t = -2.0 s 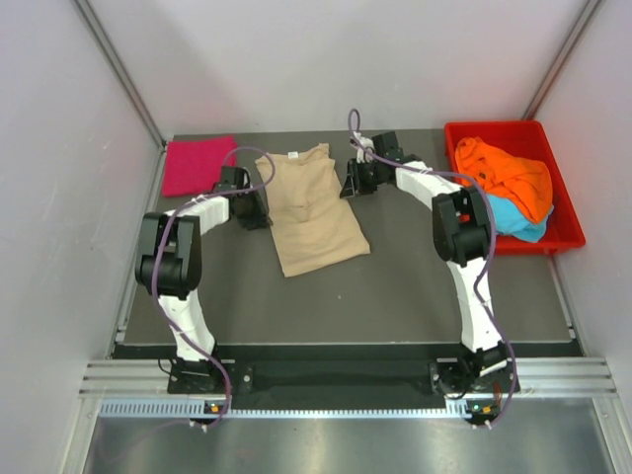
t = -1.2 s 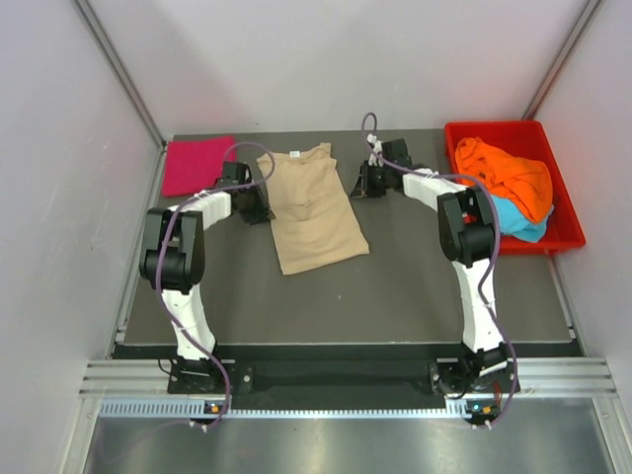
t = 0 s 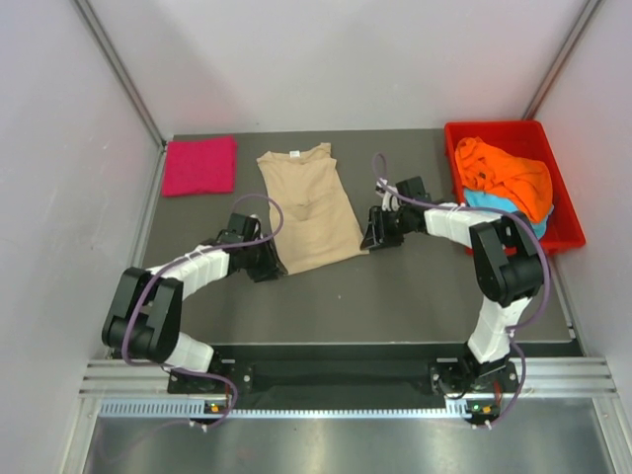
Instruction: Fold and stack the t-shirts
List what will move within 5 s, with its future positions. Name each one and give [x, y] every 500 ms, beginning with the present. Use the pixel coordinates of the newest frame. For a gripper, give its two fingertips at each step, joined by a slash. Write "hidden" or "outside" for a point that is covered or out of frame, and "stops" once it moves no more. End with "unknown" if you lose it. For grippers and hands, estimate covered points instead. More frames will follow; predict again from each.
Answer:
beige t-shirt: [312, 210] [312, 214] [333, 244] [334, 249] [334, 249] [333, 248] [330, 243] stops
robot's left gripper: [278, 276]/[286, 272] [284, 274]/[284, 274] [284, 304]/[284, 304] [275, 285]/[281, 283] [287, 196]/[291, 195] [294, 179]/[298, 178] [285, 175]/[292, 171] [256, 248]/[266, 243] [267, 298]/[276, 290] [274, 299]/[282, 289] [284, 306]/[291, 297]
robot's right gripper: [361, 248]/[370, 248] [366, 259]/[366, 259] [383, 304]/[383, 304] [386, 306]/[396, 306] [376, 294]/[382, 293] [375, 294]/[381, 293] [376, 294]/[391, 295] [363, 300]/[380, 309] [367, 298]/[376, 307] [376, 301]/[376, 301] [380, 301]/[380, 301]

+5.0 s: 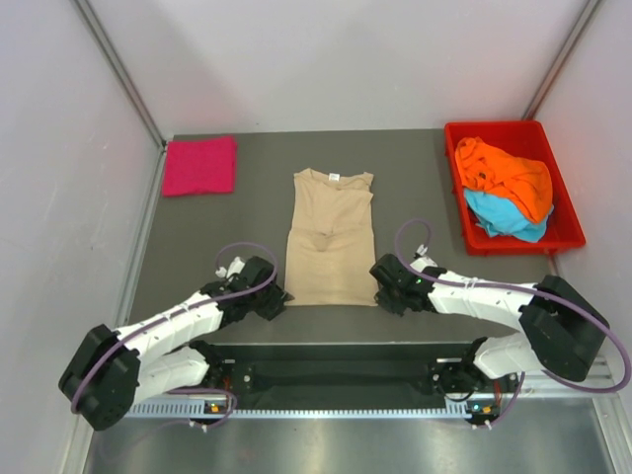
beige t-shirt: [331, 241] [332, 242] [337, 243] [340, 243] [341, 229] [340, 216] [339, 206] stops
robot's left gripper: [285, 306]/[291, 297] [287, 305]/[291, 299] [292, 301]/[292, 301] [299, 294]/[299, 294] [302, 250]/[302, 250] [301, 198]/[301, 198] [304, 172]/[304, 172] [305, 171]/[306, 171] [292, 176]/[303, 170] [298, 173]/[309, 171] [287, 193]/[298, 191]
robot's right gripper: [380, 301]/[380, 301] [382, 301]/[382, 301] [389, 301]/[389, 301] [395, 300]/[395, 300] [400, 255]/[400, 255] [391, 208]/[391, 208] [386, 177]/[386, 177] [382, 178]/[382, 178] [369, 189]/[390, 193] [364, 196]/[382, 197] [365, 227]/[384, 228]

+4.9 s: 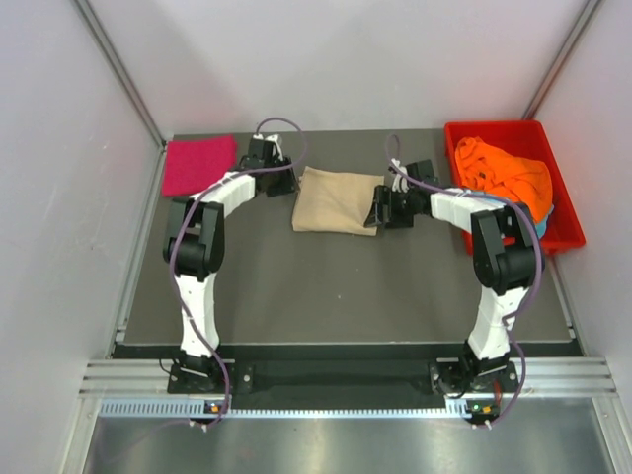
beige t-shirt: [338, 202] [338, 202] [339, 204] [340, 225] [339, 230] [339, 230] [339, 230] [337, 228] [335, 225] [333, 223] [333, 219]
robot's left gripper: [288, 192]/[299, 189] [287, 216]/[299, 212] [298, 226]/[298, 226] [296, 252]/[296, 252] [287, 205]/[297, 203] [297, 193]/[306, 192] [306, 198]/[308, 198] [304, 191]/[304, 191] [293, 192]/[293, 192] [293, 197]/[293, 197] [297, 188]/[297, 188]
robot's right gripper: [366, 225]/[384, 227] [359, 222]/[374, 223] [369, 230]/[369, 230] [377, 253]/[378, 253] [377, 220]/[392, 221] [376, 208]/[387, 209] [376, 205]/[377, 205] [370, 201]/[370, 201] [362, 191]/[362, 191] [363, 191]/[363, 191] [367, 193]/[367, 193]

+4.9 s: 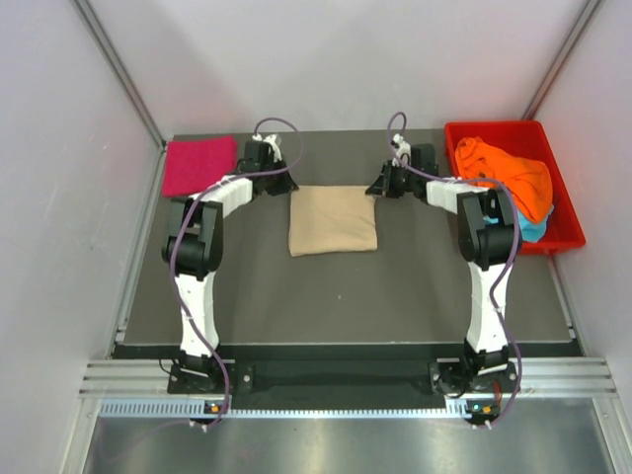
robot's left gripper: [296, 188]/[296, 188] [293, 190]/[300, 188] [287, 184]/[298, 182] [303, 226]/[314, 224] [301, 223]/[312, 221] [302, 249]/[310, 247] [295, 237]/[305, 234] [277, 219]/[288, 214] [289, 210]/[299, 205] [288, 199]/[299, 194] [291, 201]/[301, 198]
robot's right gripper: [366, 193]/[366, 193] [365, 193]/[376, 195] [374, 199]/[385, 201] [349, 235]/[351, 235] [357, 238]/[359, 239] [338, 250]/[340, 251] [355, 243]/[361, 243] [362, 214]/[381, 215] [362, 202]/[373, 202] stops

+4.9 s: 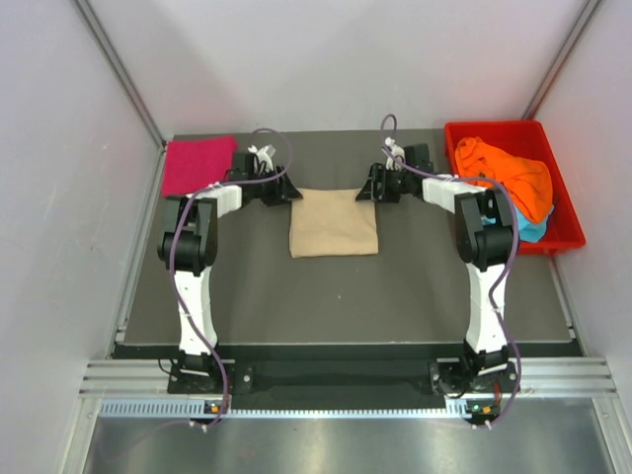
beige t-shirt: [335, 223] [335, 223] [335, 224] [337, 228] [336, 228] [306, 217] [259, 196] [227, 177] [213, 166] [208, 163] [202, 162]
robot's left gripper: [291, 201]/[301, 197] [294, 201]/[302, 199] [303, 203]/[303, 203] [308, 212]/[308, 212] [299, 208]/[299, 208] [276, 198]/[276, 198] [230, 164]/[230, 164] [193, 138]/[193, 138] [186, 135]/[186, 135] [176, 123]/[176, 123] [170, 141]/[170, 141]
robot's right gripper: [357, 200]/[370, 201] [361, 198]/[375, 199] [364, 200]/[378, 201] [375, 216]/[391, 217] [377, 215]/[394, 215] [380, 213]/[397, 213] [378, 218]/[394, 218] [378, 220]/[395, 220] stops

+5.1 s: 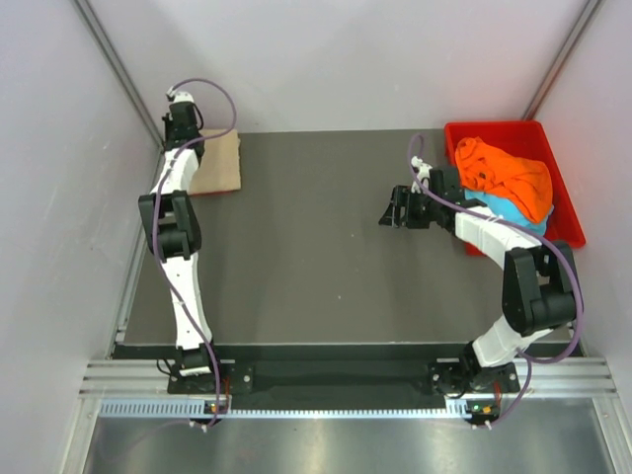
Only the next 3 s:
robot's left gripper: [168, 142]/[168, 142] [157, 138]/[170, 137] [213, 141]/[241, 139] [274, 212]/[301, 216] [268, 224]/[294, 231] stops
robot's right gripper: [380, 222]/[398, 223] [381, 222]/[399, 223] [378, 216]/[404, 216] [405, 215]/[435, 215] [413, 231]/[442, 233] stops

